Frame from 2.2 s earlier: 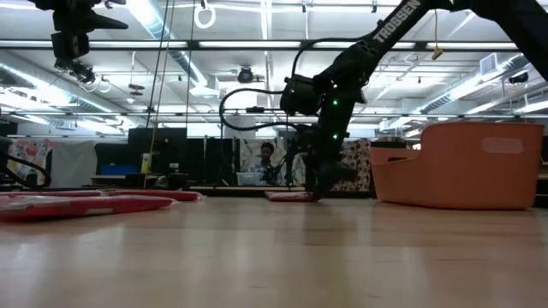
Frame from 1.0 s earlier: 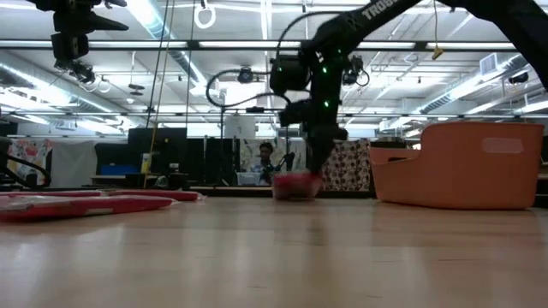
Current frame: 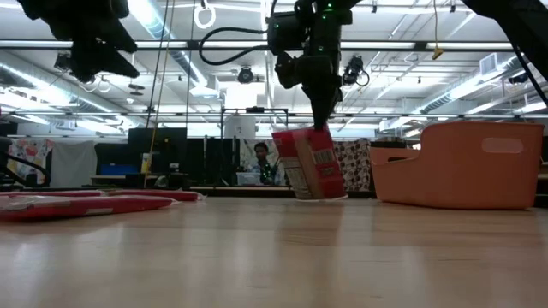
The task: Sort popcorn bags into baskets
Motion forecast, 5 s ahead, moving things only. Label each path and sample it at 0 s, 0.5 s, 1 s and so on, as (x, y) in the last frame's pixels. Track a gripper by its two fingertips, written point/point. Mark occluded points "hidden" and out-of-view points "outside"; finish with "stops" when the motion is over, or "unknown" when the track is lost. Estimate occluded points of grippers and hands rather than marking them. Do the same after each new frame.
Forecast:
red popcorn bag: (309, 163) (315, 157) (312, 129) (317, 89) (338, 56) (335, 34) (325, 15) (317, 0) (318, 0) (321, 0) (369, 34)
robot's left gripper: (139, 76)/(140, 55) (178, 96)/(179, 81) (225, 117)/(228, 102) (275, 103)/(281, 86) (314, 81)/(320, 63) (332, 31)/(334, 8) outside outside outside outside (289, 11)/outside
robot's right gripper: (318, 130)/(318, 130) (320, 114)/(320, 114) (321, 78)/(321, 78) (329, 37)/(329, 38) outside outside outside outside outside outside (368, 10)/(367, 13)

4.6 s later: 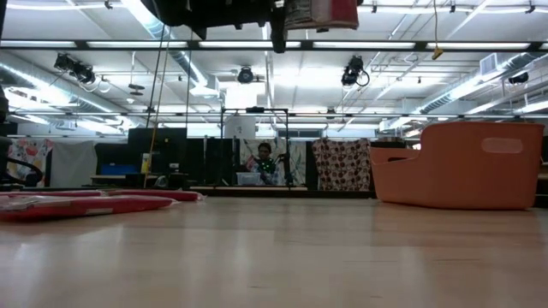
red popcorn bag: (321, 0) (381, 43) (397, 95) (413, 122) (429, 141) (445, 167) hidden hidden hidden hidden hidden
robot's left gripper: (324, 2)/outside (279, 10)/outside outside outside outside (188, 20)/outside (189, 54)/(190, 37) (187, 126)/(190, 122) (166, 175)/(165, 179) (152, 187)/(149, 193) (141, 197)/(137, 201)
robot's right gripper: outside (373, 22)/(372, 24) (392, 83)/(391, 84) (409, 112)/(406, 112) (424, 121)/(421, 120) (462, 126)/(447, 124) (455, 84)/(445, 85) (403, 54)/(400, 58) (380, 51)/(377, 54) (356, 39)/(356, 44) (350, 35)/(351, 39)

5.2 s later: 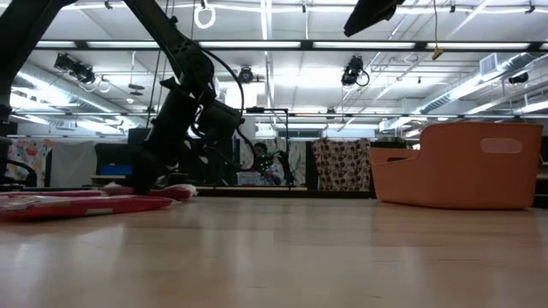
red popcorn bag: (150, 192) (154, 177) (199, 120) (246, 57) (263, 48) (331, 69) (399, 107) (420, 150) (450, 143) (447, 155) (445, 162)
robot's left gripper: (139, 199)/(138, 199) (146, 168)/(146, 168) (187, 105)/(187, 105) (227, 43)/(227, 43) (243, 30)/(243, 29) (234, 15)/(233, 0) outside (213, 4)/outside (197, 46)/(199, 35) (194, 109)/(196, 105) (171, 150)/(174, 150)
robot's right gripper: (346, 31)/(346, 35) (343, 37)/(343, 40) (313, 37)/(310, 48) (282, 21)/(280, 38) (290, 23)/(287, 31) (344, 43)/(343, 45) (397, 84)/(396, 84) (422, 130)/(420, 129) (461, 116)/(458, 119) (453, 119)/(450, 121) (439, 115)/(439, 119)

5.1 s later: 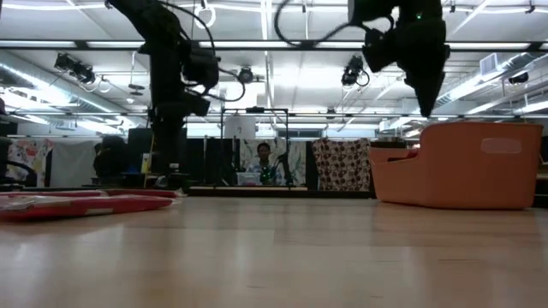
red popcorn bag: (39, 198) (39, 198) (39, 198) (39, 198) (39, 198) (38, 198) (35, 197) (30, 193) (94, 128) (223, 44) (274, 64)
robot's left gripper: (167, 156)/(170, 157) (131, 149)/(128, 139) (114, 147)/(111, 145) (63, 153)/(66, 156) (67, 155)/(80, 158) (77, 174)/(91, 182) (58, 201)/(63, 213) (58, 199)/(58, 200) (145, 106)/(145, 106) outside outside
robot's right gripper: (427, 113)/(427, 118) (398, 79)/(396, 85) (360, 69)/(362, 76) (333, 61)/(338, 69) (291, 30)/(296, 40) (283, 21)/(288, 31) (282, 14)/(287, 25) (286, 14)/(290, 25) (294, 6)/(289, 20) outside/(288, 6) outside

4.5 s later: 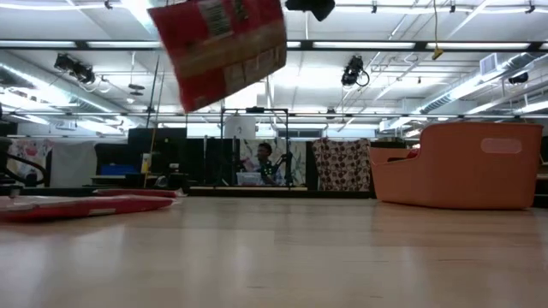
red popcorn bag: (223, 44) (274, 64) (325, 83) (373, 103) (410, 127) (432, 153) (437, 164) stops
robot's left gripper: outside outside outside (255, 17)/outside (213, 80)/(219, 70) (164, 141)/(170, 141) (131, 165)/(133, 170) (122, 174)/(121, 180) (126, 177)/(125, 184) (116, 186)/(111, 195) (125, 193)/(125, 194)
robot's right gripper: outside/(288, 6) outside outside (393, 83)/(390, 82) (418, 106)/(417, 104) (443, 120)/(438, 120) (407, 82)/(408, 84) (347, 39)/(351, 50) (327, 26)/(332, 41) (314, 17)/(320, 34) (311, 9)/(318, 30)

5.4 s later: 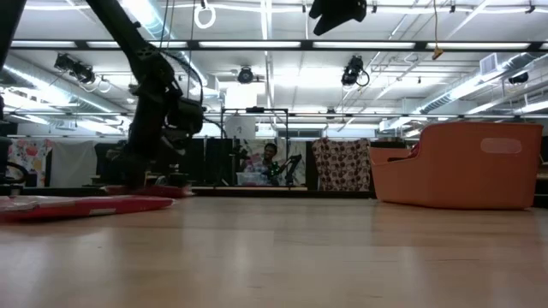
red popcorn bag: (146, 192) (203, 154) (261, 99) (282, 127) (288, 175) (278, 201) (278, 201) (278, 201) (277, 198) (275, 191) (280, 143)
robot's left gripper: (131, 189)/(131, 189) (181, 158)/(181, 158) (236, 88)/(236, 88) (277, 41)/(277, 41) (259, 50)/(267, 33) (229, 91)/(232, 86) (239, 140)/(237, 148) (253, 175)/(242, 186) (246, 201)/(231, 210) (235, 197)/(234, 197) (239, 143)/(239, 143)
robot's right gripper: (312, 17)/(316, 34) (307, 46)/(308, 57) (299, 49)/(297, 62) (317, 44)/(308, 55) (358, 67)/(357, 68) (331, 65)/(327, 70) (333, 54)/(331, 62) (341, 43)/(340, 54) (334, 39)/(336, 50) (328, 44)/(329, 53) (335, 50)/(329, 61)

